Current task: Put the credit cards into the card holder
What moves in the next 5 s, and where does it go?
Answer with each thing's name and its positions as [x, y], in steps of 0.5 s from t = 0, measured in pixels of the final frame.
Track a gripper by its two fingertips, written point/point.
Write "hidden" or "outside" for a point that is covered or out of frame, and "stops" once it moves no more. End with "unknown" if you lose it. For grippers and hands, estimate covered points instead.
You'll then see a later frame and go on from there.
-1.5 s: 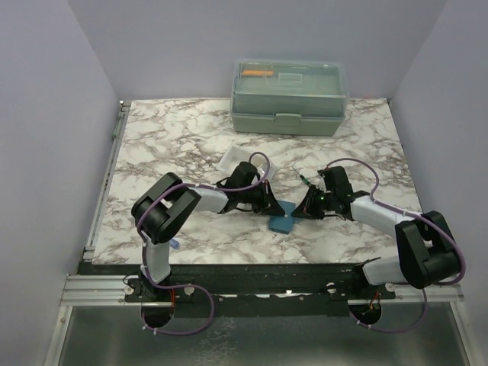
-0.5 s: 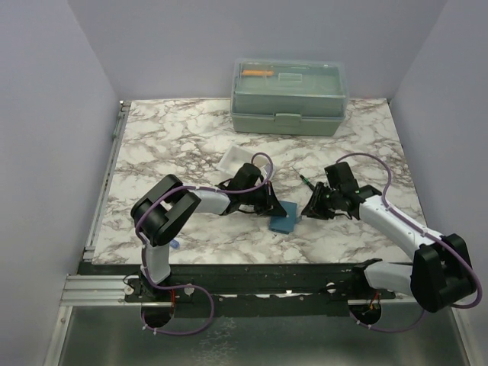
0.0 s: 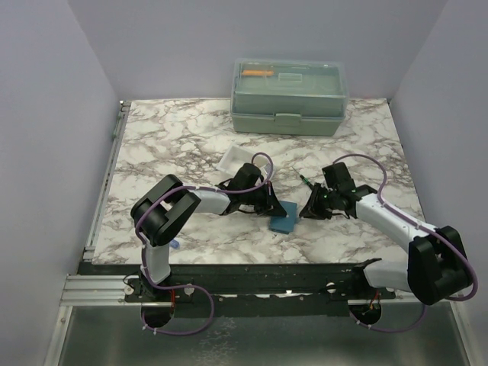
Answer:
robot's left gripper: [285, 214]/[285, 214] [285, 214]/[285, 214] [285, 214]/[285, 214] [285, 214]/[285, 214] [285, 214]/[285, 214] [285, 214]/[285, 214] [285, 214]/[285, 214] [285, 214]/[285, 214] [285, 214]/[285, 214] [282, 214]/[287, 214] [273, 222]/[276, 221]
robot's right gripper: [301, 214]/[303, 215] [301, 216]/[301, 216] [296, 216]/[296, 216] [293, 214]/[293, 214] [292, 212]/[299, 215] [296, 218]/[300, 219] [299, 215]/[299, 215] [294, 216]/[294, 216] [289, 216]/[289, 216] stops

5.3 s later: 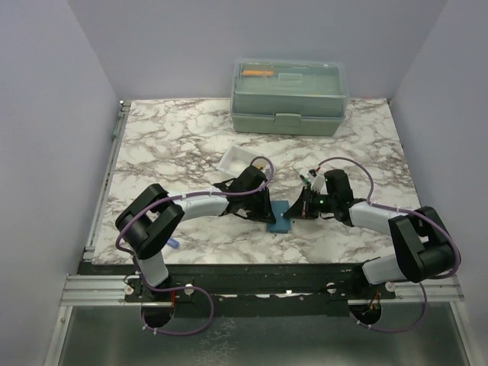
blue card holder: [278, 217] [278, 216] [278, 216] [278, 215] [278, 215] [278, 215] [278, 214] [274, 215] [270, 215] [267, 216] [266, 217]
robot's left gripper: [274, 221]/[275, 221] [275, 221]/[275, 221] [275, 221]/[275, 221] [276, 221]/[276, 221] [276, 221]/[276, 221] [276, 221]/[276, 221] [276, 220]/[276, 220] [275, 220]/[275, 220] [272, 220]/[273, 220] [247, 220]/[260, 213] [259, 219]/[264, 216]
robot's right gripper: [284, 215]/[284, 215] [282, 212]/[283, 213] [280, 213]/[282, 214] [284, 204]/[291, 206] [281, 207]/[292, 208] [287, 208]/[292, 208] [289, 207]/[289, 207] [284, 208]/[284, 208] [277, 207]/[277, 207] [277, 214]/[277, 214] [274, 214]/[274, 214]

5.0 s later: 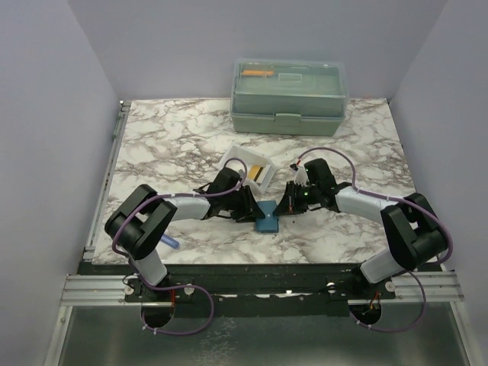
blue card holder: [266, 217] [267, 217] [267, 217] [267, 217] [267, 217] [267, 217] [266, 217] [266, 219] [264, 218] [280, 218] [348, 214]
robot's left gripper: [258, 219]/[264, 216] [260, 219]/[265, 217] [260, 219]/[265, 217] [260, 219]/[265, 217] [260, 219]/[264, 217] [260, 219]/[264, 217] [258, 218]/[263, 217] [247, 211]/[261, 207] [221, 195]/[240, 191] stops
robot's right gripper: [274, 214]/[274, 214] [272, 215]/[272, 215] [268, 214]/[271, 215] [270, 215]/[271, 215] [270, 216]/[270, 216] [269, 218]/[269, 218] [265, 213]/[269, 213] [259, 202]/[283, 205] [249, 217]/[274, 219] [273, 214]/[292, 217] [362, 194]/[373, 208]

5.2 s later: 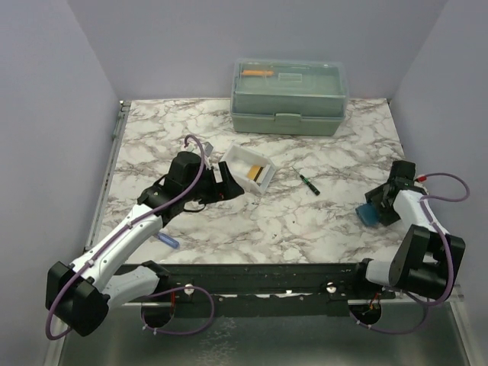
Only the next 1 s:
robot's left gripper: [223, 195]/[243, 191] [227, 183]/[246, 179] [204, 115]/[228, 115]
robot's right gripper: [370, 203]/[380, 220] [382, 162]/[401, 183] [417, 128]/[455, 137]

